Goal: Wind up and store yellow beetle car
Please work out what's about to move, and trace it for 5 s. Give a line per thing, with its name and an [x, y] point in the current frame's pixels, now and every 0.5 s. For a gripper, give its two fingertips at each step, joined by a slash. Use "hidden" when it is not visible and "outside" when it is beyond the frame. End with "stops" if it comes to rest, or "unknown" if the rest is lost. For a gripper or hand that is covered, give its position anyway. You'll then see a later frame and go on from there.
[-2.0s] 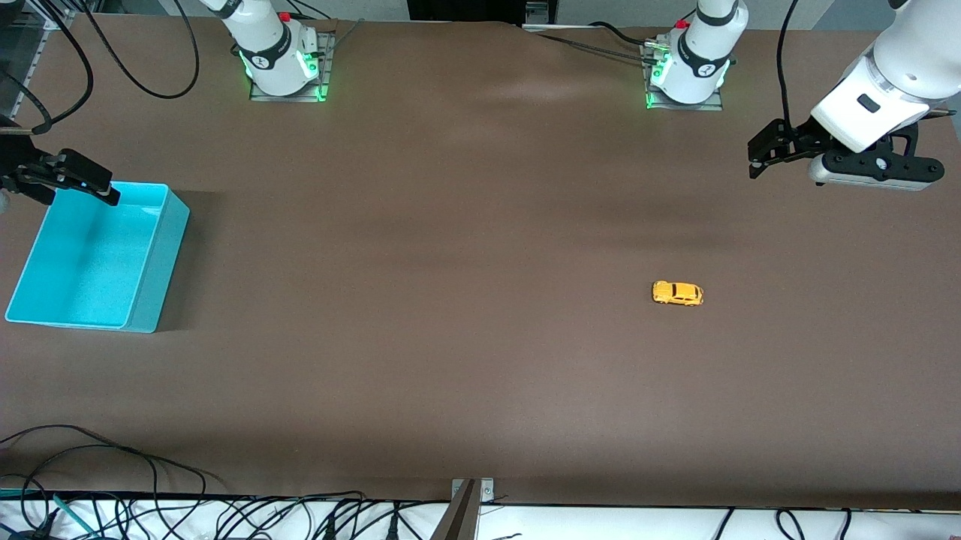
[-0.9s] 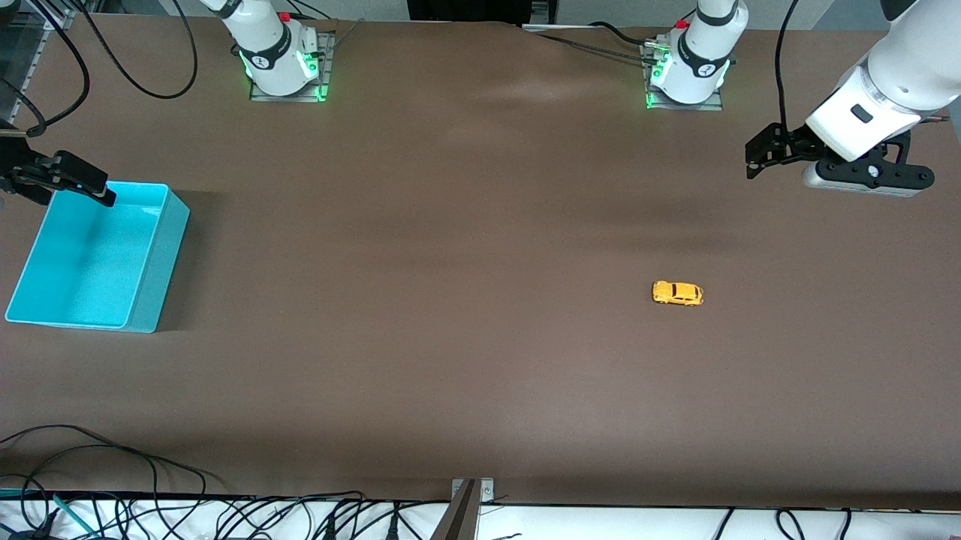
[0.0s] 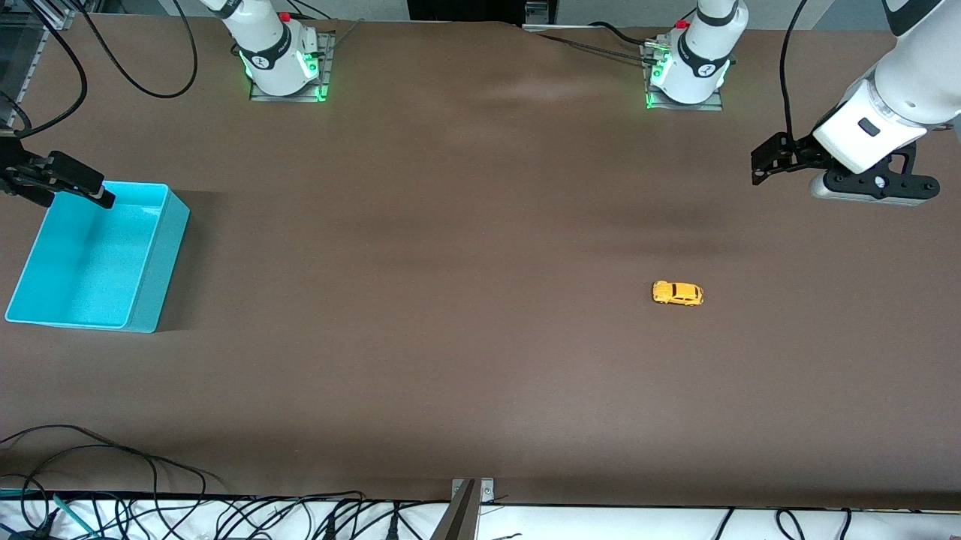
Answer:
robot's left gripper: [757, 178]/[815, 184] [757, 179]/[815, 184] [756, 179]/[814, 184] [756, 179]/[814, 184] [756, 179]/[814, 185] [747, 185]/[802, 195] [725, 210]/[767, 239] [710, 247]/[733, 286] [695, 266]/[702, 305] [692, 271]/[694, 309] [683, 279]/[683, 305]
robot's right gripper: [54, 201]/[109, 202] [52, 202]/[107, 204] [46, 202]/[101, 204] [44, 203]/[98, 206] [43, 203]/[97, 207] [53, 205]/[108, 207] [66, 206]/[123, 206] stops

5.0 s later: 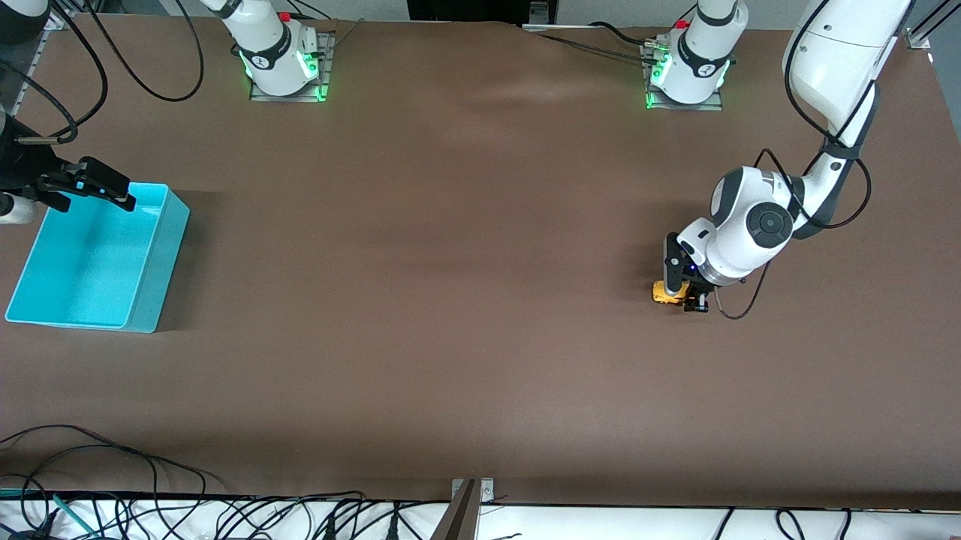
yellow beetle toy car: [677, 293] [693, 294] [709, 295] [749, 297] [773, 297] [779, 297] [765, 295] [617, 287] [371, 273] [258, 272] [221, 272]
robot's left gripper: [682, 280]/[683, 305] [685, 285]/[686, 302] [708, 287]/[709, 304] [763, 288]/[765, 305] [780, 288]/[783, 305] [788, 288]/[791, 306] [795, 282]/[800, 310] [823, 273]/[829, 313] [831, 270]/[838, 310] [831, 269]/[838, 310] [829, 252]/[846, 296]

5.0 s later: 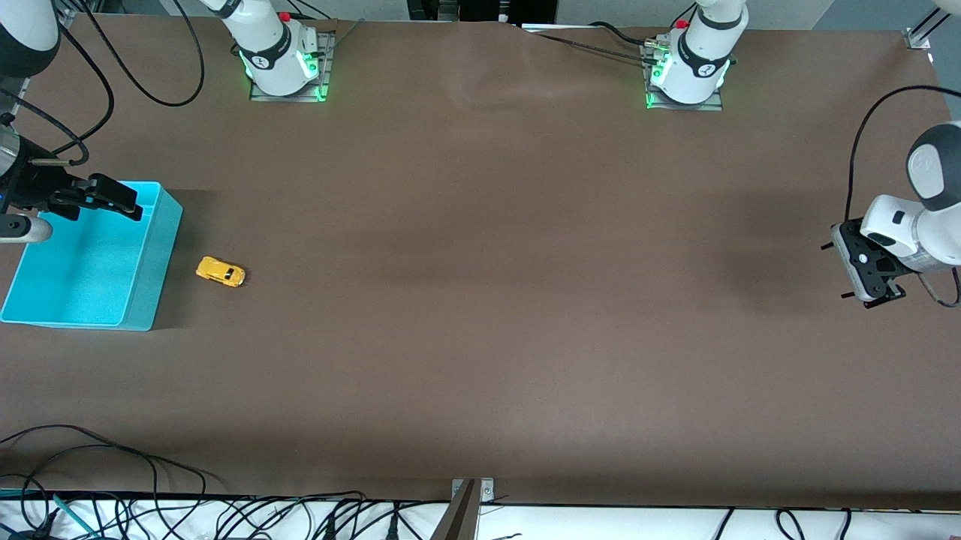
yellow beetle toy car: [221, 272] [221, 272] [221, 272] [221, 272] [221, 272] [220, 274] [219, 272] [216, 258] [187, 241] [136, 226] [110, 219]
robot's left gripper: [828, 250]/[847, 293] [789, 225]/[828, 264] [748, 210]/[807, 229] [772, 166]/[838, 171] [789, 170]/[853, 171] [793, 175]/[858, 176] [789, 178]/[853, 179] [794, 171]/[858, 171] [787, 207]/[846, 204] [813, 212]/[873, 207] [809, 209]/[870, 208]
robot's right gripper: [79, 215]/[137, 215] [125, 253]/[176, 250] [165, 272]/[209, 253] [189, 273]/[219, 242] [202, 285]/[224, 252] [209, 291]/[227, 260] [214, 285]/[224, 268] [215, 268]/[222, 249] [190, 253]/[194, 233] [128, 238]/[128, 218] [102, 218]/[98, 199]

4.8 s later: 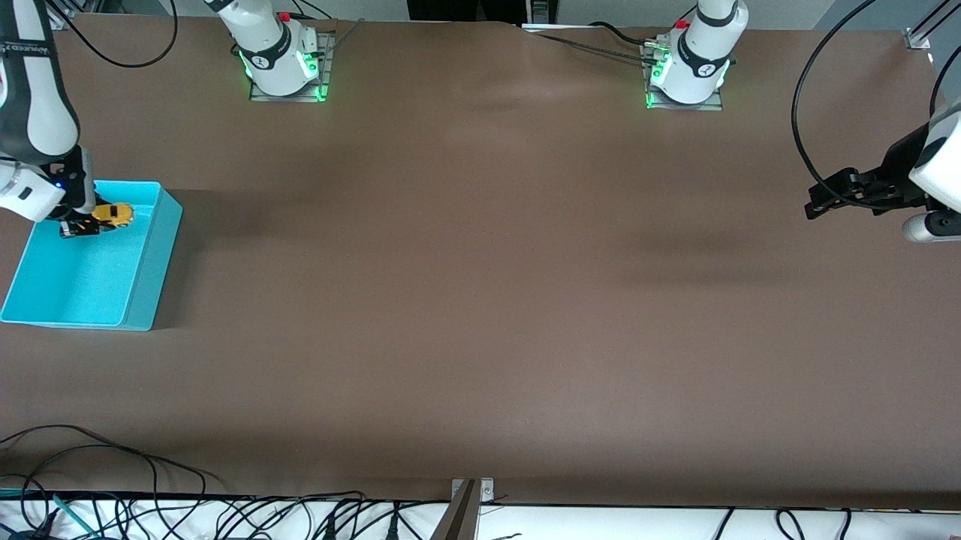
yellow beetle toy car: [108, 216] [111, 222] [114, 227] stops
robot's left gripper: [810, 210]/[871, 207] [799, 208]/[861, 208] [786, 210]/[847, 212] [773, 199]/[834, 203] [784, 179]/[846, 181] [794, 182]/[856, 183] [809, 184]/[871, 183] [809, 180]/[873, 179] [822, 175]/[889, 174] stops
robot's right gripper: [108, 226]/[106, 207] [106, 220]/[101, 203] [115, 237]/[109, 221] [121, 241]/[115, 223] [106, 242]/[97, 208] [93, 236]/[94, 195] [106, 237]/[126, 193] [103, 219]/[145, 185] [108, 202]/[164, 185] [88, 184]/[149, 176] [82, 187]/[144, 182]

